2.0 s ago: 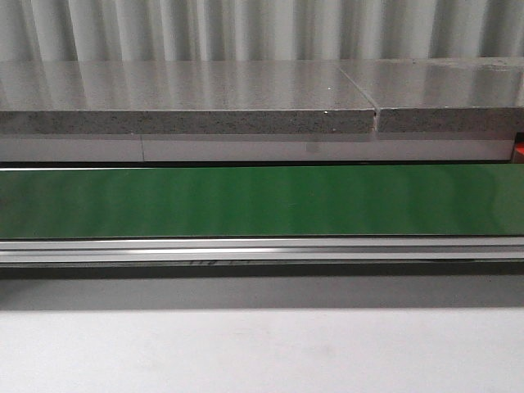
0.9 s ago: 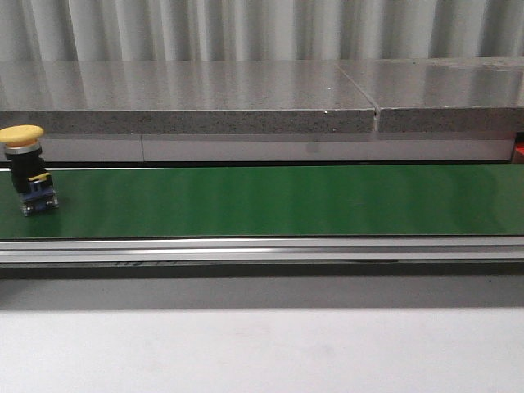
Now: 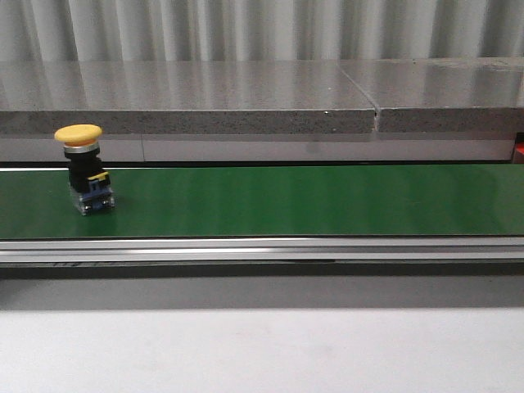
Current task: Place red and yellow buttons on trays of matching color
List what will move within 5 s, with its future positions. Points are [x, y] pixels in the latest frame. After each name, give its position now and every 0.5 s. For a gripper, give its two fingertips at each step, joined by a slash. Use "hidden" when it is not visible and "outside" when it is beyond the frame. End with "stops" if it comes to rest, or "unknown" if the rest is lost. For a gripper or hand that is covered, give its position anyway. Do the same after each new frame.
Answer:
yellow mushroom push button: [86, 169] [123, 168] [159, 168] [188, 168] [217, 167] [247, 167] [279, 167] [311, 166] [343, 166] [375, 166] [408, 165]
red mushroom push button: hidden hidden hidden hidden hidden hidden hidden [6, 173] [22, 167] [47, 164] [78, 164]

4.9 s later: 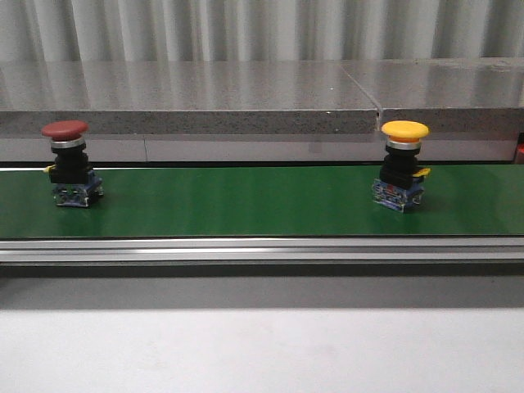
yellow mushroom push button: [401, 165] [436, 165] [462, 165] [489, 164] [505, 164] hidden hidden hidden hidden hidden hidden
red mushroom push button: [72, 164] [104, 164] [134, 163] [164, 163] [193, 163] [222, 162] [253, 162] [285, 162] [318, 161] [350, 161] [381, 160]

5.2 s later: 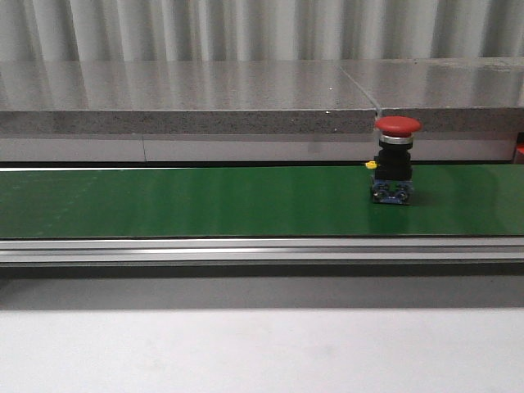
red mushroom push button: [394, 160] [426, 160] [458, 160] hidden hidden hidden hidden hidden hidden hidden hidden
black robot gripper: outside [517, 55]/[522, 59] [461, 109]/[518, 116] outside outside outside outside outside outside outside outside

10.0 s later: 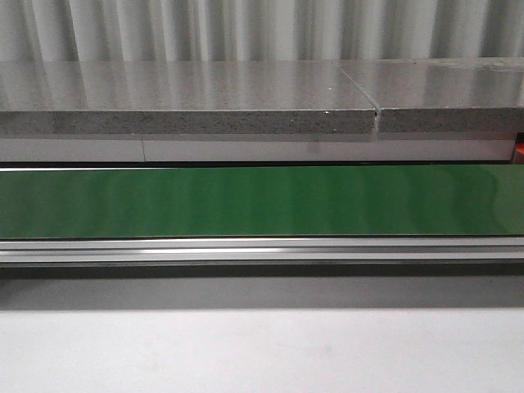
yellow mushroom push button: hidden hidden hidden hidden hidden hidden [0, 183] [8, 175] [38, 175] [70, 174] [101, 174]

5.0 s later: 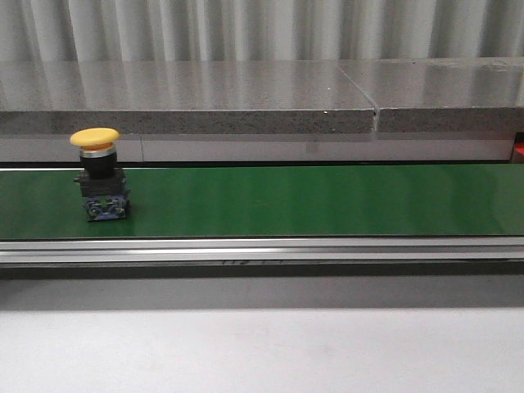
yellow mushroom push button: [101, 174] [133, 174] [166, 173] [199, 173] [231, 173] [261, 172] [293, 172] [326, 172] [358, 171] [385, 171] [397, 168]
red mushroom push button: hidden hidden hidden hidden hidden [14, 169] [29, 168] [59, 168] [89, 167] [118, 167] [146, 166]
black robot gripper: outside outside outside outside outside outside outside [448, 24]/[511, 29] [393, 81]/[454, 87] [368, 138]/[421, 141] [377, 158]/[411, 161]

